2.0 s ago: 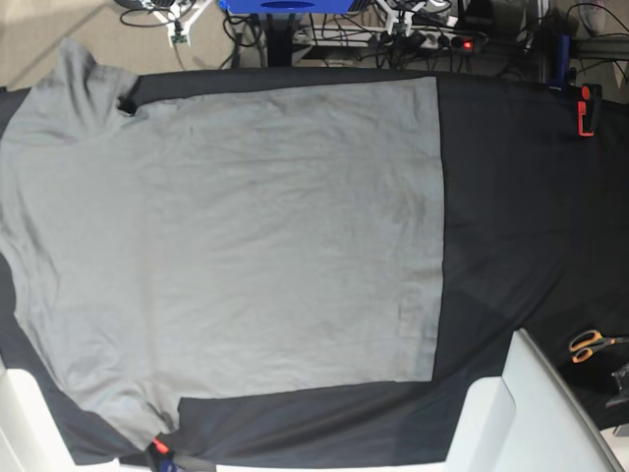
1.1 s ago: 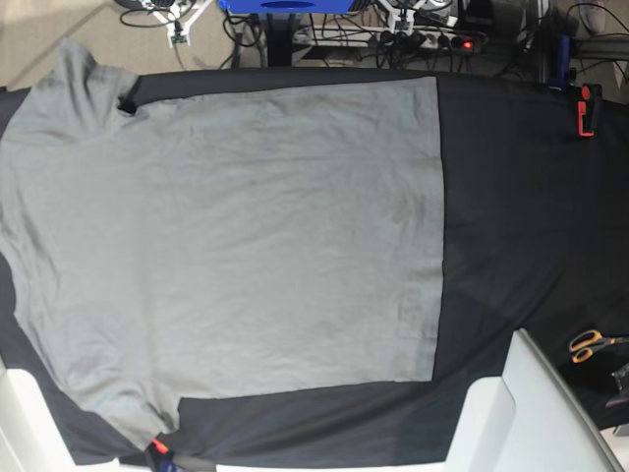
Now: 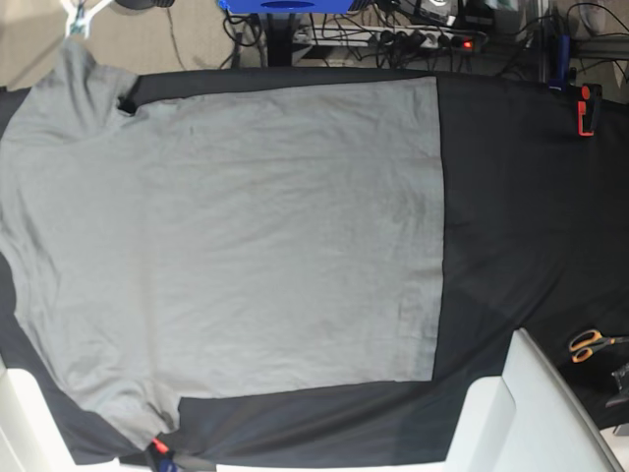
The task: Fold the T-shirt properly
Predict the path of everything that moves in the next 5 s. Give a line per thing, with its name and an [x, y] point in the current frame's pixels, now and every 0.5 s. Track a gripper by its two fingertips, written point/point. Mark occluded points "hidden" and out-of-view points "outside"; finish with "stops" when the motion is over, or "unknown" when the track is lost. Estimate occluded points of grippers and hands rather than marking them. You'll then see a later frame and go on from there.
grey T-shirt: [216, 239] [216, 239] [216, 239] [216, 239] [216, 239] [216, 239] [216, 239] [216, 239] [216, 239] [216, 240] [217, 255]
robot's left gripper: [484, 4]/[484, 4] [538, 110]/[538, 110] [541, 117]/[540, 117] [537, 104]/[537, 104] [525, 108]/[524, 108] [518, 103]/[494, 106] [455, 100]/[431, 102] [437, 100]/[414, 103] [414, 106]/[408, 107] [413, 104]/[412, 105] [417, 144]/[416, 144]
robot's right gripper: outside [54, 144]/[27, 140] [10, 130]/outside [22, 146]/[4, 122] [33, 130]/[21, 115] [34, 115]/[34, 115] [35, 116]/[34, 115] [35, 116]/[34, 115] [35, 116]/[34, 115] [45, 121]/[45, 120] [14, 171]/[14, 171]

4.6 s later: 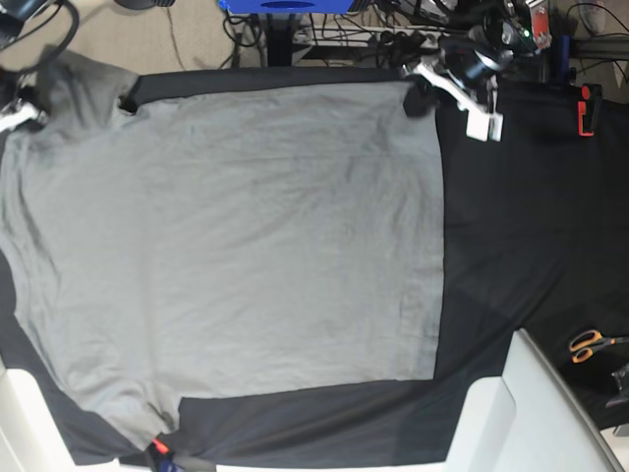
grey T-shirt: [216, 240] [217, 258] [218, 277] [219, 290] [221, 298] [223, 302] stops
robot's left gripper: [411, 113]/[410, 113] [418, 152]/[417, 152] [425, 194]/[425, 194] [438, 221]/[437, 221] [441, 246]/[440, 246] [433, 261]/[432, 261] [486, 270]/[451, 283] [466, 190]/[444, 193] [446, 154]/[426, 158] [428, 158]/[409, 164] [428, 168]/[414, 179]
robot's right gripper: [38, 131]/[38, 131] [9, 184]/[8, 184] [22, 234]/[22, 233] [38, 269]/[37, 268] [48, 298]/[47, 298] [48, 321]/[47, 321] [24, 320]/[10, 299] [18, 223]/[15, 197] [14, 251]/[13, 225] [26, 240]/[26, 239] [26, 235]/[26, 234]

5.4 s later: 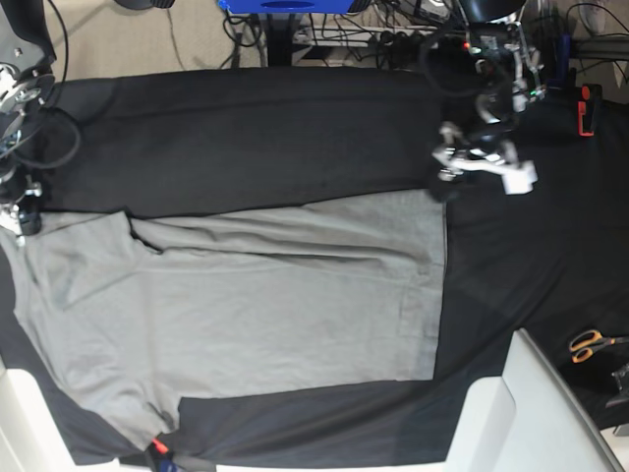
grey T-shirt: [224, 304] [224, 304] [224, 304] [231, 292] [238, 280] [241, 259] [240, 226] [241, 213] [244, 201] [246, 199] [249, 196]
robot's left gripper: [450, 181]/[438, 195] [452, 196]/[439, 211] [440, 215]/[428, 231] [425, 212]/[425, 212] [441, 207]/[440, 208] [462, 183]/[461, 183] [464, 147]/[462, 148] [465, 127]/[464, 127] [475, 118]/[474, 119] [481, 109]/[475, 110] [590, 119]/[562, 134]
robot's right gripper: [26, 235]/[26, 234] [26, 235]/[26, 234] [26, 235]/[26, 234] [17, 242]/[17, 241] [13, 230]/[12, 229] [30, 189]/[29, 188] [30, 151]/[30, 151] [35, 135]/[35, 134] [36, 126]/[36, 125] [44, 134]/[32, 115] outside

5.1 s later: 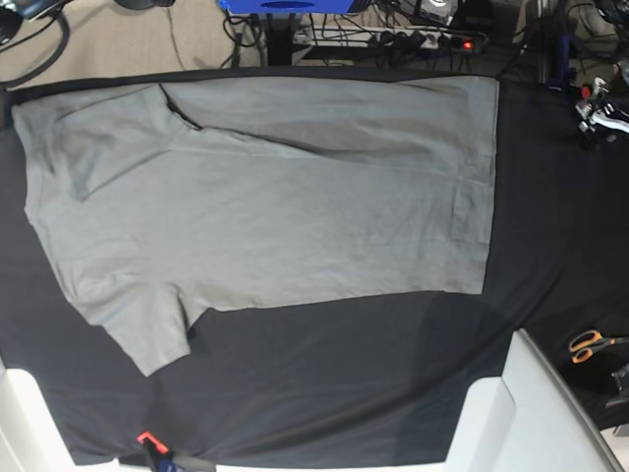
robot's left gripper: [611, 130]/[584, 146] [571, 172]/[541, 178] [576, 184]/[545, 188] [576, 180]/[544, 184] [574, 179]/[543, 183] [573, 178]/[542, 182] [573, 181]/[542, 185] [574, 181]/[543, 185] [574, 181]/[543, 185] [572, 176]/[541, 181] [561, 202]/[527, 204]
robot's right gripper: outside [31, 213]/[10, 201] [38, 302]/[20, 287] [58, 275]/[37, 262] [58, 268]/[57, 268] [57, 269]/[56, 269] [56, 247]/[55, 246] [55, 219]/[54, 219] [75, 272]/[43, 259] [84, 284]/[57, 268] [111, 284]/[90, 273]

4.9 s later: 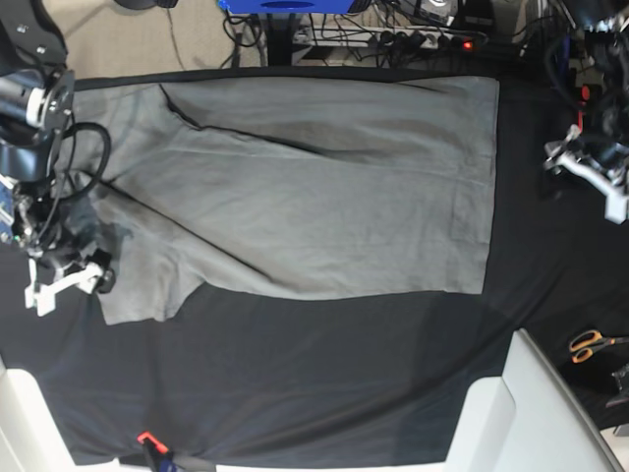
robot's left gripper: [573, 191]/[541, 196] [543, 239]/[510, 244] [514, 263]/[482, 273] [486, 276]/[454, 284] [485, 276]/[454, 286] [474, 281]/[473, 281] [486, 289]/[485, 289] [494, 283]/[493, 282] [494, 282]/[492, 282] [498, 295]/[496, 295] [495, 267]/[494, 267]
robot's right gripper: [108, 286]/[85, 273] [111, 277]/[108, 276] [111, 277]/[110, 277] [110, 279]/[110, 278] [110, 278]/[109, 278] [111, 278]/[110, 278] [103, 302]/[102, 302] [95, 314]/[94, 314] [102, 345]/[101, 345] [104, 332]/[103, 332] [83, 294]/[82, 294]

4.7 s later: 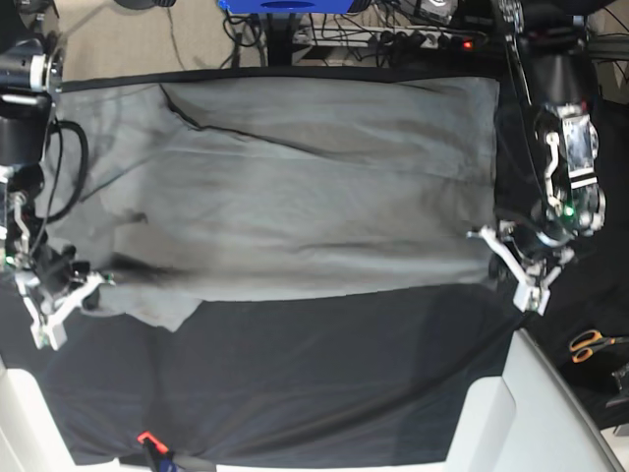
grey T-shirt: [254, 191] [252, 173] [250, 161] [249, 156] [248, 152] stops
robot's left gripper: [496, 279]/[495, 278] [493, 250]/[491, 250] [487, 209]/[486, 209] [485, 189]/[484, 188] [492, 188]/[491, 188] [492, 188]/[491, 188] [503, 181]/[502, 180] [522, 201]/[493, 183] [560, 171]/[560, 171] [548, 156]/[548, 156] [549, 157]/[549, 157]
robot's right gripper: [95, 313]/[94, 313] [72, 277]/[71, 276] [71, 239]/[70, 239] [75, 200]/[75, 200] [69, 194]/[68, 194] [62, 191]/[62, 191] [63, 180]/[36, 173] [72, 231]/[39, 227] [132, 208]/[131, 208] [145, 195]/[145, 195] [140, 162]/[139, 162]

